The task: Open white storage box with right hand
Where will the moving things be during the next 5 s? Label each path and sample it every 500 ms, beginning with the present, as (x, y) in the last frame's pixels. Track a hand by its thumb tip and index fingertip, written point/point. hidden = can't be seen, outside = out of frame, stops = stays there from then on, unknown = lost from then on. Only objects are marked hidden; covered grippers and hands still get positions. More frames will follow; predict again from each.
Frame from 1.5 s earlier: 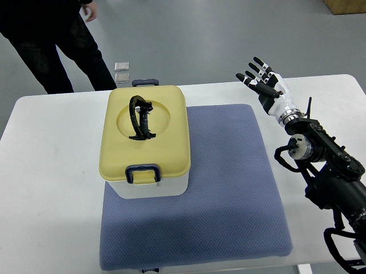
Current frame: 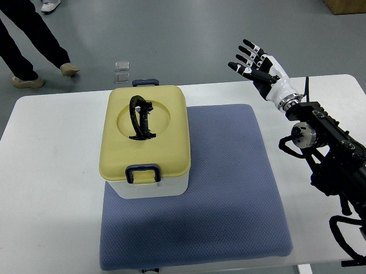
yellow lid with black handle: (145, 131) (145, 131) (145, 131) (145, 131) (145, 131) (145, 131) (145, 131) (145, 131) (144, 131) (135, 128) (138, 107)
white and black robot hand: (230, 64)/(245, 41) (194, 55)/(196, 10) (172, 78)/(149, 36) (156, 105)/(108, 72) (151, 114)/(97, 93) (152, 120)/(101, 109) (153, 121)/(109, 117) (149, 123)/(118, 126) (145, 119)/(129, 125) (140, 110)/(127, 114) (152, 82)/(139, 82)

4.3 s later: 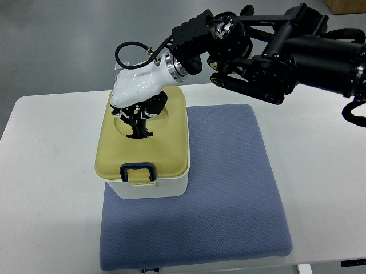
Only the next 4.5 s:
yellow lid with black handle: (143, 131) (124, 123) (158, 82) (217, 89) (240, 101) (244, 118) (244, 129) stops
white and black robot hand: (142, 117)/(130, 123) (137, 98)/(123, 100) (174, 57)/(162, 56) (229, 66)/(219, 62) (254, 84)/(244, 78) (258, 103)/(249, 97) (254, 118)/(233, 104) (264, 105)/(233, 82) (238, 65)/(230, 25) (240, 64)/(248, 34)

